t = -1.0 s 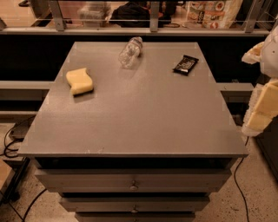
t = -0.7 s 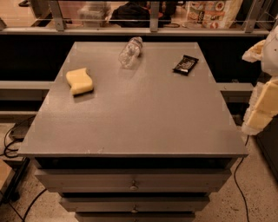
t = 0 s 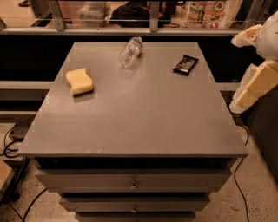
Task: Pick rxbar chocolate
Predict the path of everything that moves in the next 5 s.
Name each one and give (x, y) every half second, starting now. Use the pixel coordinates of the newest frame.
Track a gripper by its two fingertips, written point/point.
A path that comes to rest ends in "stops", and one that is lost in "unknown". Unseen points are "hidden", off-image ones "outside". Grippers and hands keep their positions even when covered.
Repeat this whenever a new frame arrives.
robot gripper: (234, 110)/(233, 42) (222, 95)/(231, 32) (210, 86)/(229, 29) (202, 85)/(221, 37) (192, 83)/(212, 38) (182, 81)/(204, 40) (177, 80)/(201, 46) (172, 80)/(197, 52) (170, 76)/(198, 54) (170, 74)/(198, 56) (171, 72)/(195, 57)

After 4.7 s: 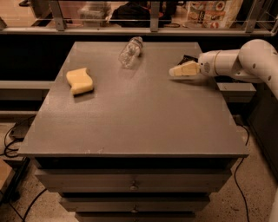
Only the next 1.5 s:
robot gripper: (171, 73)/(198, 56) (171, 71)/(193, 57) (171, 70)/(189, 58) (172, 69)/(186, 58)

